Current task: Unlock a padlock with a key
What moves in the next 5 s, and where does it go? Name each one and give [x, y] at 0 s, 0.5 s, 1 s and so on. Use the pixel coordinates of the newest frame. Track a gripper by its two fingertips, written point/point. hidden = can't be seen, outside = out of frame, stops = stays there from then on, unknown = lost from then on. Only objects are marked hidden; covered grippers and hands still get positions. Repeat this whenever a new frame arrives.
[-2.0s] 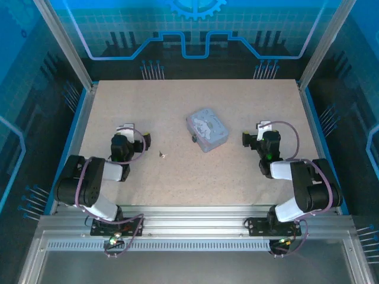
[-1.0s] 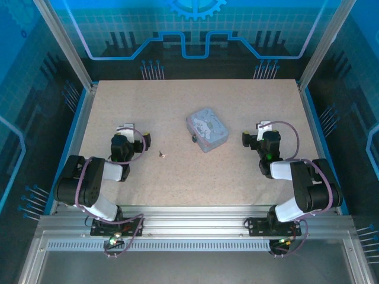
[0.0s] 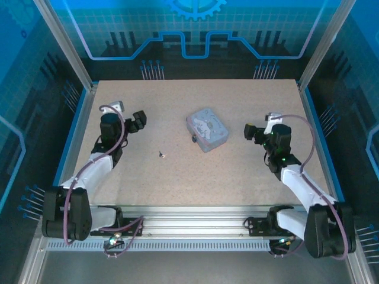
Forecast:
light blue tin box: [207, 130] [207, 130] [208, 130] [210, 133] [213, 137] [211, 135] [208, 131] [205, 130] [201, 133] stops
small dark padlock: [194, 139] [194, 139] [195, 139] [197, 142] [205, 152] [205, 149] [204, 146] [204, 145] [202, 148] stops
robot's left gripper: [118, 115]/[138, 111] [156, 109]/[173, 107] [181, 107]/[198, 106] [188, 122]/[201, 122] [190, 133]/[201, 132] [185, 138]/[196, 137] [185, 125]/[198, 124] [183, 132]/[194, 130] [179, 135]/[191, 133] [166, 138]/[180, 136] [152, 156]/[163, 152]
robot's right gripper: [253, 123]/[273, 127] [254, 131]/[270, 141] [236, 148]/[251, 156] [233, 154]/[247, 162] [227, 148]/[236, 154] [224, 138]/[231, 142] [221, 132]/[229, 136] [215, 127]/[224, 131] [212, 131]/[221, 135] [217, 132]/[228, 136] [213, 142]/[225, 142]

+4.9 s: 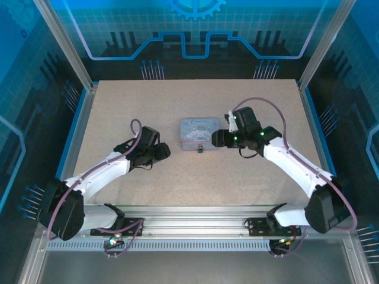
small silver keys on a ring: hidden hidden hidden hidden hidden [165, 153] hidden [194, 142] [194, 142] [196, 142] [200, 142]
robot's left gripper: [153, 154]/[164, 150] [155, 156]/[165, 152] [155, 155]/[163, 150] [155, 156]/[161, 152] [158, 151]/[158, 151] [164, 139]/[164, 139] [185, 136]/[186, 136] [192, 135]/[192, 135] [191, 134]/[192, 134] [191, 133]/[191, 133] [180, 135]/[188, 129]
robot's right gripper: [215, 138]/[227, 139] [205, 156]/[216, 153] [205, 160]/[216, 157] [207, 160]/[218, 157] [209, 159]/[220, 157] [208, 160]/[219, 158] [201, 147]/[208, 146] [198, 141]/[203, 142] [195, 140]/[201, 141] [197, 140]/[197, 140] [203, 141]/[203, 141]

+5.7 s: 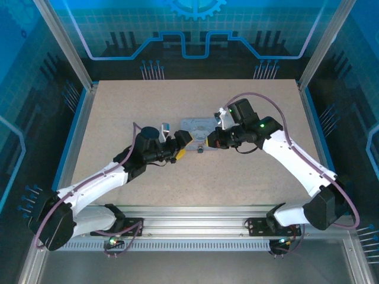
small silver keys on a ring: [205, 143] [200, 141] [194, 139] [193, 141] [192, 144] [194, 146] [197, 143] stops
robot's left gripper: [184, 146]/[192, 136] [195, 140]/[198, 128] [193, 137]/[196, 127] [192, 136]/[194, 128] [192, 135]/[192, 131] [191, 135]/[192, 134] [191, 140]/[194, 130] [195, 140]/[196, 130] [196, 137]/[196, 132] [195, 137]/[195, 134] [196, 140]/[195, 130]
robot's right gripper: [208, 143]/[209, 143] [197, 137]/[198, 137] [193, 139]/[193, 139] [193, 143]/[193, 143] [195, 146]/[195, 146] [196, 149]/[196, 149] [200, 143]/[200, 143] [195, 140]/[196, 140] [196, 144]/[196, 144] [198, 145]/[198, 145] [199, 142]/[199, 142]

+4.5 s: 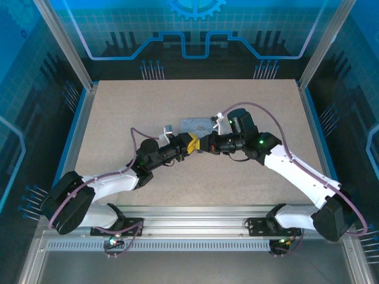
small silver keys on a ring: [195, 143] [194, 143] [193, 140] [194, 142] [194, 144] [194, 145] [193, 139] [196, 136] [199, 136] [200, 136] [203, 139]
robot's left gripper: [195, 137]/[195, 134] [196, 140]/[195, 130] [197, 139]/[196, 128] [195, 136]/[194, 130] [195, 135]/[194, 133] [194, 137]/[194, 136] [193, 122]/[193, 122] [199, 126]/[199, 126] [202, 124]/[202, 124] [204, 125]/[204, 125] [196, 128]/[200, 125]
robot's right gripper: [198, 145]/[198, 145] [199, 142]/[199, 142] [193, 140]/[193, 140] [195, 145]/[196, 145] [197, 146]/[197, 146] [198, 148]/[198, 149] [207, 148]/[212, 150] [204, 135]/[207, 136] [201, 136]/[203, 136] [202, 137]/[202, 137] [208, 139]/[208, 139]

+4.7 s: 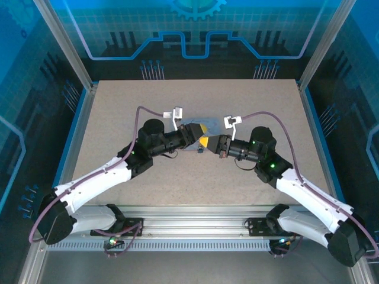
small silver keys on a ring: [201, 137] [205, 140] [209, 137] [201, 136] [197, 136] [195, 135] [197, 135] [192, 133] [195, 133] [198, 132] [201, 132]
robot's left gripper: [202, 127]/[205, 125] [195, 128]/[200, 125] [184, 134]/[192, 128] [179, 131]/[187, 123] [190, 130]/[194, 123] [196, 127]/[196, 126] [195, 126]/[196, 126] [190, 125]/[190, 124] [191, 120]/[192, 120] [198, 121]/[198, 121] [201, 120]/[201, 120]
robot's right gripper: [203, 137]/[203, 137] [209, 140]/[209, 140] [217, 133]/[217, 133] [206, 136]/[206, 136] [202, 133]/[203, 132] [201, 134]/[201, 133] [203, 138]/[207, 132] [215, 142]/[226, 134] [208, 138]/[215, 137] [207, 130]/[209, 132] [206, 127]/[207, 129]

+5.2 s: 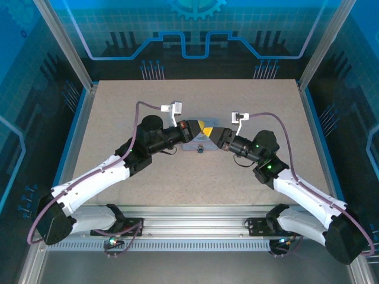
small silver keys on a ring: [201, 132] [201, 131] [201, 131] [201, 132] [201, 132] [202, 132] [203, 132] [212, 138] [221, 142] hidden hidden
robot's left gripper: [201, 120]/[201, 120] [201, 119]/[201, 119] [199, 120]/[199, 120] [199, 118]/[199, 118] [200, 119]/[200, 119] [201, 119]/[201, 119] [198, 119]/[201, 118] [185, 123]/[191, 121] [175, 139]/[189, 135] [161, 142]/[179, 135] [171, 136]/[188, 130]
robot's right gripper: [206, 127]/[207, 129] [205, 128]/[206, 129] [206, 128]/[206, 130] [206, 128]/[206, 130] [205, 128]/[204, 130] [205, 127]/[205, 128] [206, 128]/[206, 128] [217, 137]/[217, 137] [227, 134]/[227, 134] [236, 127]/[237, 127] [230, 130]/[231, 130]

